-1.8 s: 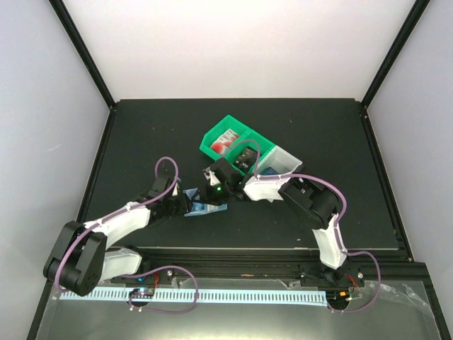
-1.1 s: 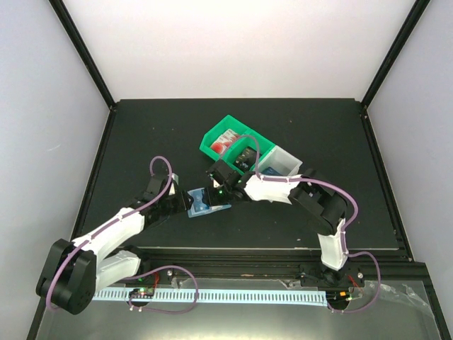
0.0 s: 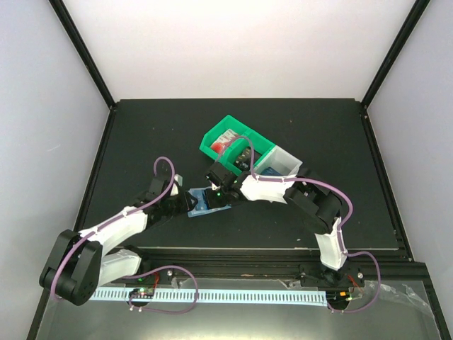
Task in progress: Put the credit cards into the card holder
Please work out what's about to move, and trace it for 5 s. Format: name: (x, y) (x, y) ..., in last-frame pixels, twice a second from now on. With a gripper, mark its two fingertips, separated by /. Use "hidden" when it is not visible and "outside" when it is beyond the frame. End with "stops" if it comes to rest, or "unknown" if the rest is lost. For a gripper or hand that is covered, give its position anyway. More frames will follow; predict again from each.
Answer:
robot's left gripper: (190, 203)/(197, 201) (193, 204)/(198, 202) (191, 203)/(197, 200) (193, 204)/(198, 202) (197, 203)/(198, 203) (194, 202)/(195, 201) (199, 198)/(208, 195) (208, 200)/(218, 197) (209, 200)/(220, 197) (213, 198)/(222, 196) (212, 195)/(224, 193)
robot's right gripper: (209, 203)/(209, 203) (208, 203)/(208, 203) (208, 203)/(208, 203) (208, 203)/(208, 203) (207, 203)/(208, 203) (214, 190)/(219, 189) (222, 193)/(227, 191) (231, 182)/(238, 181) (258, 175)/(275, 169) (260, 177)/(277, 170) (256, 187)/(272, 180)

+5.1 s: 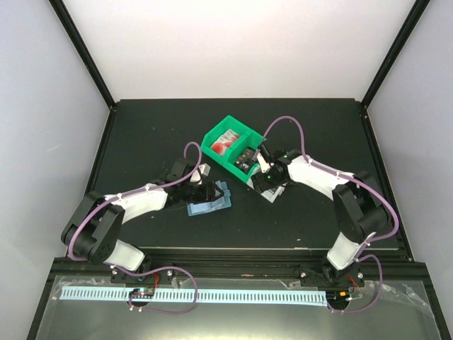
blue credit card: hidden hidden hidden (270, 179) (267, 179) (261, 170) (225, 179) (214, 193) stops
robot's left gripper: (212, 196)/(223, 194) (208, 191)/(220, 190) (206, 192)/(218, 190) (204, 193)/(217, 192) (204, 193)/(217, 192) (194, 190)/(208, 188) (181, 198)/(191, 195) (184, 202)/(192, 200) stops
robot's right gripper: (255, 188)/(271, 180) (252, 189)/(262, 184) (254, 189)/(262, 186) (255, 187)/(261, 185) (258, 184)/(259, 183) (263, 166)/(264, 166) (219, 179)/(219, 179) (212, 187)/(212, 187) (212, 190)/(212, 190) (208, 191)/(208, 191) (204, 193)/(207, 193)

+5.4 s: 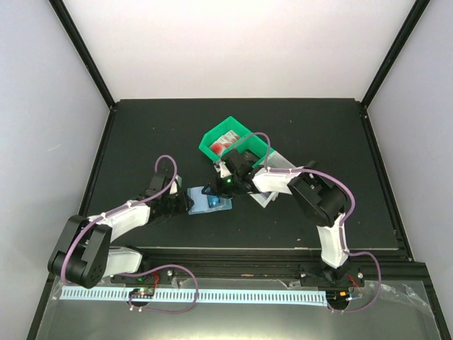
light blue card holder: (210, 199) (210, 199) (210, 199) (210, 199) (210, 199) (210, 199) (210, 198) (210, 198) (213, 199) (221, 199) (221, 200)
robot's right gripper: (203, 192)/(211, 194) (207, 193)/(216, 194) (213, 195)/(219, 196) (216, 195)/(216, 195) (214, 193)/(214, 193) (215, 194)/(215, 194) (211, 196)/(211, 196) (207, 196)/(208, 196) (206, 197)/(213, 198) (209, 196)/(222, 197) (209, 196)/(225, 195)

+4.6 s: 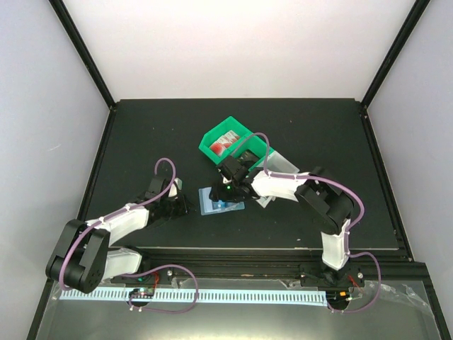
blue credit card: (220, 198) (219, 199) (219, 199) (216, 200) (213, 201) (210, 201) stops
robot's left gripper: (189, 208)/(195, 206) (189, 208)/(195, 206) (190, 208)/(196, 206) (192, 207)/(198, 205) (193, 208)/(199, 206) (196, 207)/(200, 205) (189, 205)/(198, 201) (187, 202)/(199, 199) (192, 204)/(203, 200) (202, 194)/(209, 191) (211, 182)/(217, 179)
robot's right gripper: (210, 197)/(223, 197) (210, 196)/(226, 194) (209, 198)/(224, 197) (206, 199)/(220, 197) (209, 198)/(224, 197) (201, 201)/(215, 200) (212, 169)/(227, 165) (231, 156)/(245, 147) (241, 164)/(252, 156) (240, 166)/(246, 162) (242, 166)/(245, 165)

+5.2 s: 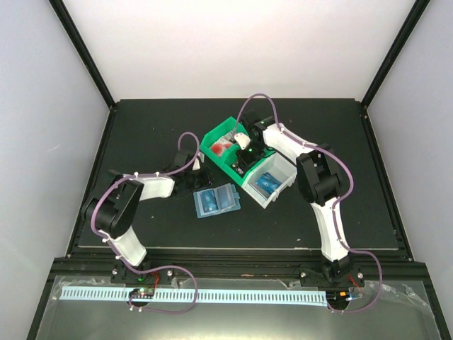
robot's left gripper: (213, 180)/(219, 178) (218, 181)/(224, 178) (222, 178)/(228, 176) (225, 177)/(231, 175) (225, 177)/(231, 174) stops

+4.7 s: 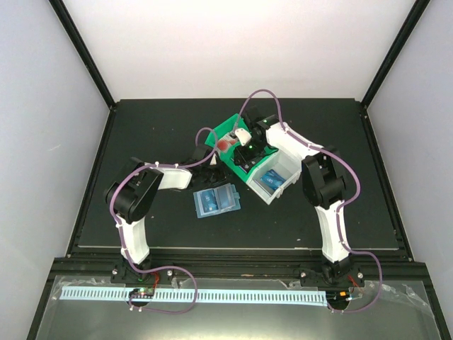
black credit card: (247, 160) (248, 160) (248, 160) (247, 160) (247, 160) (247, 160) (245, 161) (243, 162) (242, 161) (243, 159) (233, 166)
robot's left gripper: (227, 176)/(233, 174) (228, 175)/(234, 172) (228, 175)/(234, 172) (228, 175)/(234, 172) (228, 175)/(234, 173) (228, 175)/(234, 173) (228, 175)/(234, 173) (228, 175)/(234, 172) (228, 175)/(235, 172) (222, 173)/(231, 170) (213, 177)/(225, 175)
robot's right gripper: (236, 164)/(243, 161) (237, 169)/(241, 167) (237, 168)/(241, 166) (237, 164)/(239, 163) (235, 166)/(239, 164) (236, 165)/(239, 164) (237, 164)/(239, 163) (242, 161)/(243, 161) (248, 152)/(249, 152) (250, 151)/(250, 151) (232, 167)/(232, 167)

